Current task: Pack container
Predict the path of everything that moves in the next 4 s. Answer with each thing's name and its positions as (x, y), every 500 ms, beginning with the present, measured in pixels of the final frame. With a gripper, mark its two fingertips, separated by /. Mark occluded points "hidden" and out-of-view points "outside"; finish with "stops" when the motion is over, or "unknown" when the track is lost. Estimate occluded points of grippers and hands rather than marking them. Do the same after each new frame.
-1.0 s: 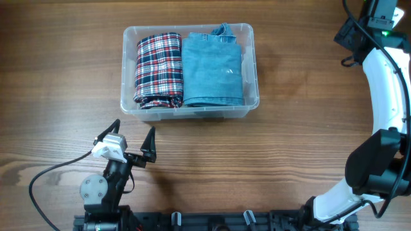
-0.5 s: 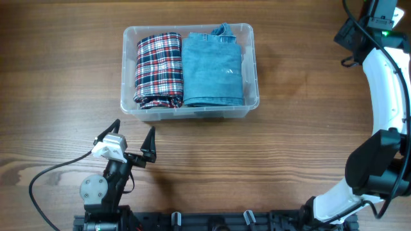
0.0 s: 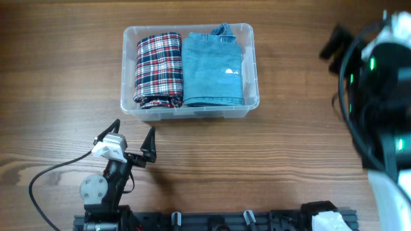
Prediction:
robot's right gripper: (338, 30)/(380, 48) (333, 104)/(370, 120) (310, 113)/(344, 116) (299, 113)/(333, 112) (299, 116)/(331, 118) stops

